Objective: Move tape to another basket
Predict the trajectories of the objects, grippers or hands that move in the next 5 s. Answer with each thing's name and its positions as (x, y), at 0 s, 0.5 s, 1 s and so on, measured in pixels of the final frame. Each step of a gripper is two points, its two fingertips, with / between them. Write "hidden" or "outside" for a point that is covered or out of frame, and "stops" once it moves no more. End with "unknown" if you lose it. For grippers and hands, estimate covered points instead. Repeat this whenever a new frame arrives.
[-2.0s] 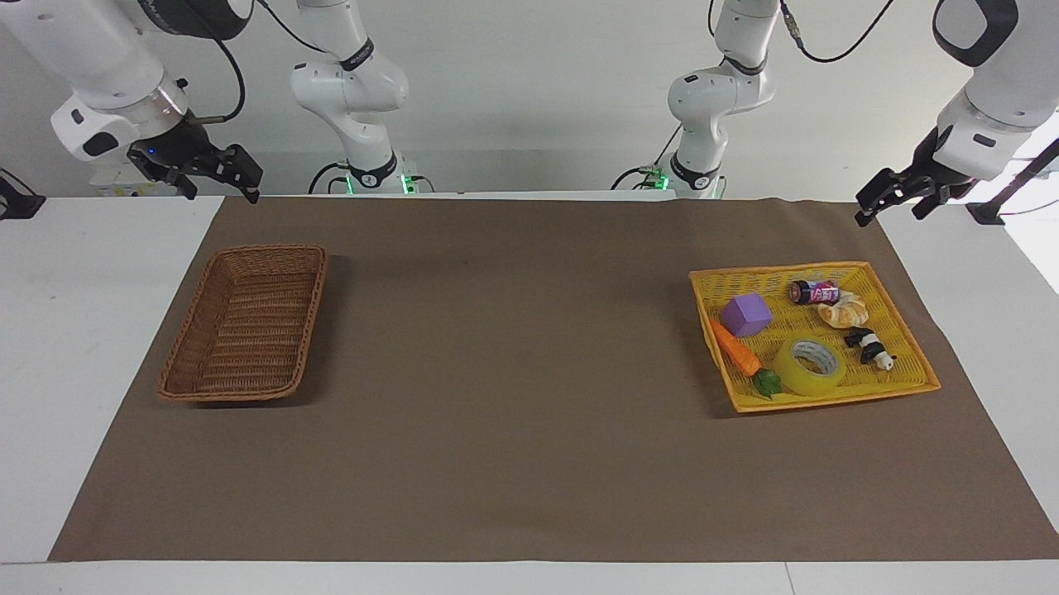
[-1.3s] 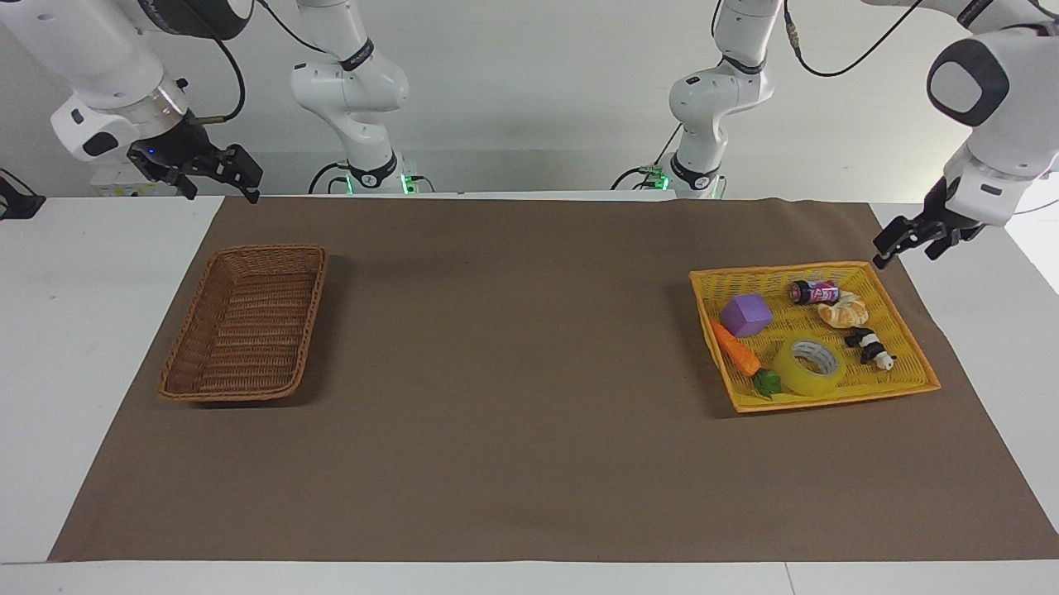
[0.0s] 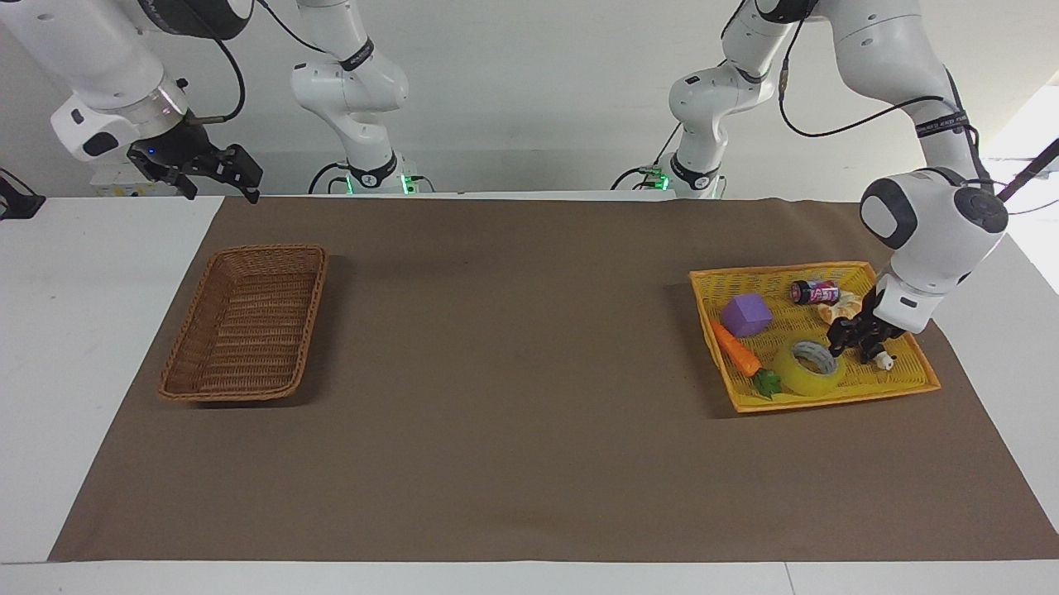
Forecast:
yellow tape roll: (809, 365) (809, 365) (811, 365) (813, 360) (743, 350) (655, 334) (642, 321) stops
robot's left gripper: (836, 354)/(866, 349) (821, 366)/(850, 362) (827, 368)/(836, 367) (851, 360)/(861, 358) (743, 356)/(753, 353) (656, 330)/(666, 328) (662, 323)/(672, 321) stops
robot's right gripper: (195, 195)/(253, 198) (195, 195)/(253, 198) (195, 195)/(253, 198) (195, 195)/(253, 198) (195, 195)/(253, 198) (192, 194)/(250, 198) (254, 228)/(303, 214) (394, 297)/(425, 273) (517, 330)/(541, 308) (573, 321)/(599, 300) (588, 320)/(617, 299)

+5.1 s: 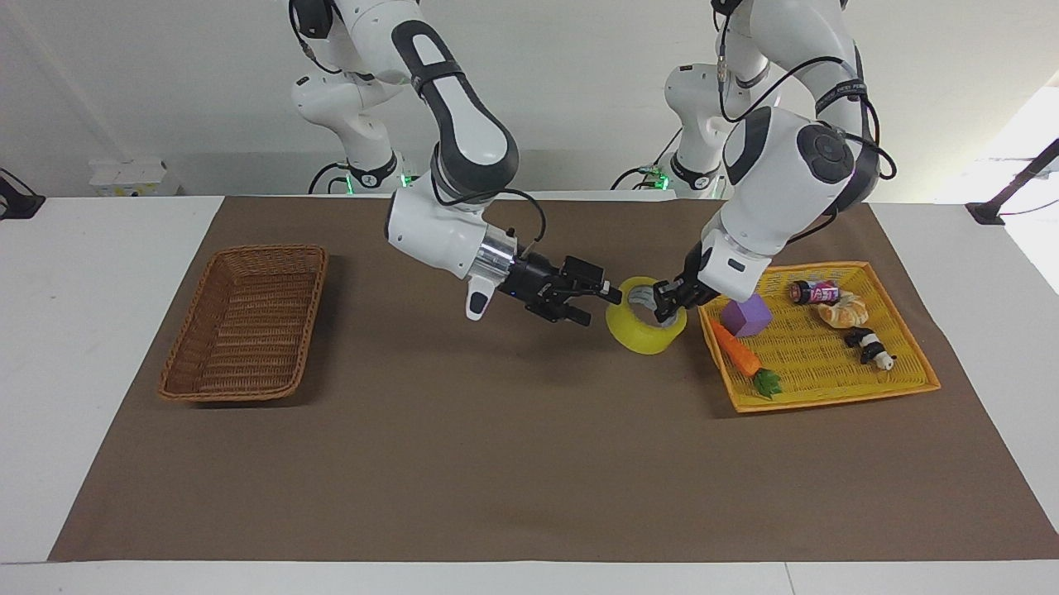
yellow tape roll: (645, 316) (645, 316) (645, 316) (643, 320) (639, 328) (545, 342) (382, 320) (261, 291) (263, 301) (256, 309) (252, 316)
robot's left gripper: (660, 318)/(670, 317) (660, 318)/(670, 316) (660, 318)/(670, 316) (658, 317)/(674, 314) (716, 278)/(756, 269) (842, 269)/(884, 259) (850, 265)/(896, 256) (861, 263)/(907, 253) (867, 234)/(921, 222) stops
robot's right gripper: (590, 320)/(619, 299) (603, 318)/(632, 297) (611, 318)/(632, 303) (614, 317)/(632, 304) (614, 318)/(631, 305) (510, 335)/(525, 321) (315, 317)/(325, 301) (231, 282)/(239, 265) (243, 300)/(251, 284) (217, 310)/(236, 280) (180, 275)/(229, 246)

